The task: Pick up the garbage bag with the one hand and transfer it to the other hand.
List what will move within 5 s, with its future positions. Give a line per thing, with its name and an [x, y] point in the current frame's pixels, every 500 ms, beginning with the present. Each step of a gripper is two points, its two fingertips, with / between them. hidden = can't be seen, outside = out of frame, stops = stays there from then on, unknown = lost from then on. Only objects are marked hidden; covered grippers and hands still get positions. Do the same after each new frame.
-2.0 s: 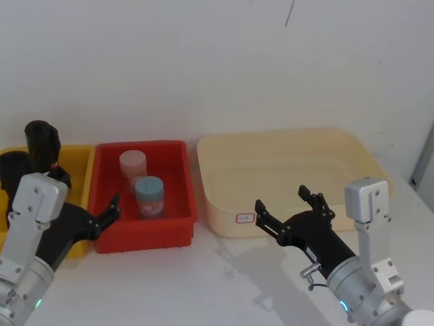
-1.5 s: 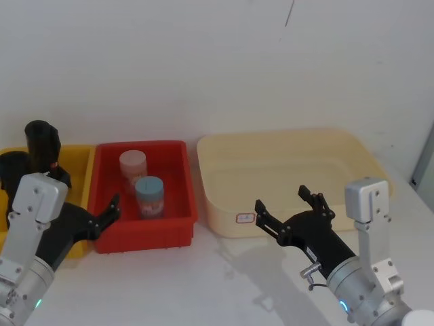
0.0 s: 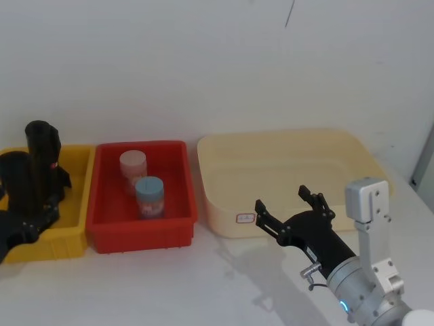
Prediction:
black garbage bag roll: [22, 194] [22, 194] [22, 194] [23, 193] [24, 192] [24, 192] [42, 168] [73, 118] [112, 94] [146, 94] [167, 93]
left gripper: [0, 190]/[54, 198] [0, 179]/[40, 192] [0, 170]/[40, 187] [1, 170]/[40, 186] [3, 173]/[39, 185] [5, 175]/[38, 184] [16, 150]/[55, 161] [48, 96]/[85, 105] [92, 69]/[125, 79] [130, 70]/[160, 79] [149, 70]/[178, 79]
right gripper: [258, 203]/[302, 189] [259, 203]/[302, 189] [261, 203]/[304, 189] [261, 203]/[305, 189] [261, 203]/[305, 189] [261, 202]/[305, 189] [253, 187]/[294, 170] [240, 153]/[275, 135] [237, 136]/[273, 119] [232, 128]/[270, 111] [210, 134]/[249, 117]

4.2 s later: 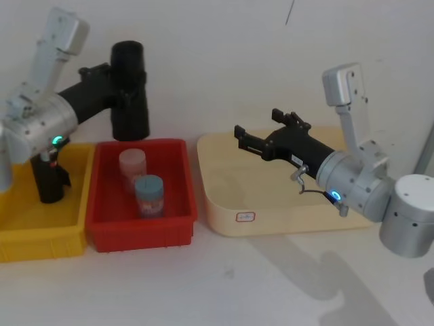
black garbage bag roll: [129, 91] [158, 96] [172, 91] [186, 97] [197, 109] [203, 112] [210, 114] [213, 117] [215, 120] stops
left gripper: [111, 66]/[143, 76] [142, 72]/[171, 81] [154, 69]/[182, 77] [167, 75]/[195, 83] [178, 84]/[205, 92] [184, 86]/[212, 94] [191, 88]/[218, 97] [195, 91]/[222, 101] [197, 95]/[225, 104] [199, 97]/[227, 107] [201, 97]/[231, 111]
right gripper: [237, 130]/[275, 113] [228, 126]/[267, 110] [199, 139]/[237, 121] [178, 147]/[216, 129] [184, 145]/[223, 128] [192, 146]/[230, 128] [199, 147]/[236, 128] [201, 146]/[235, 130] [203, 144]/[232, 131] stops

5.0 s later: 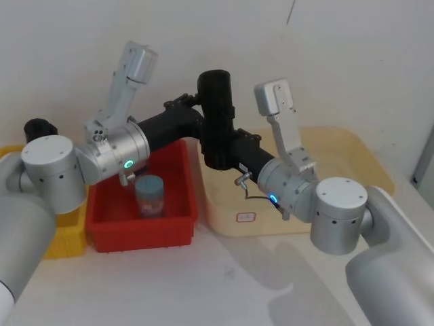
black garbage bag roll: [218, 120] [232, 120] [250, 122] [264, 123] [270, 139] [275, 157] [280, 176] [281, 180] stops
left gripper: [201, 97]/[231, 111] [193, 94]/[224, 115] [196, 99]/[227, 115] [182, 101]/[213, 115] [148, 102]/[183, 114] [112, 101]/[151, 113] [75, 101]/[120, 112] [62, 101]/[108, 111] [57, 101]/[104, 110] stops
right gripper: [203, 141]/[229, 131] [217, 139]/[244, 130] [237, 137]/[264, 131] [251, 138]/[278, 132] [252, 141]/[282, 133] [250, 145]/[284, 135] [249, 149]/[286, 136] [221, 157]/[257, 139] [190, 168]/[223, 143] [168, 181]/[198, 152] [149, 194]/[181, 164]

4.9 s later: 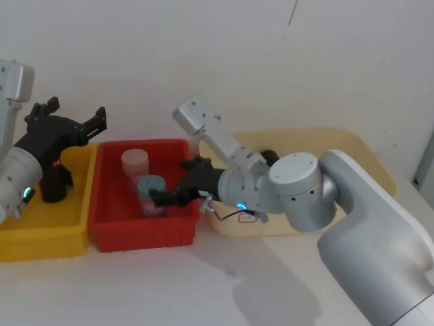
small jar with blue lid: [151, 198] [151, 198] [151, 198] [151, 197] [153, 196] [156, 188] [167, 156] [195, 117] [219, 134] [219, 180] [214, 180]
right gripper: [151, 194]/[183, 164] [141, 197]/[172, 167] [135, 199]/[166, 169] [137, 198]/[164, 173] [139, 197]/[161, 178] [142, 186]/[164, 169] [155, 151]/[176, 137] [185, 109]/[207, 98] [214, 103]/[241, 92] [227, 109]/[259, 96] [224, 111]/[257, 98]

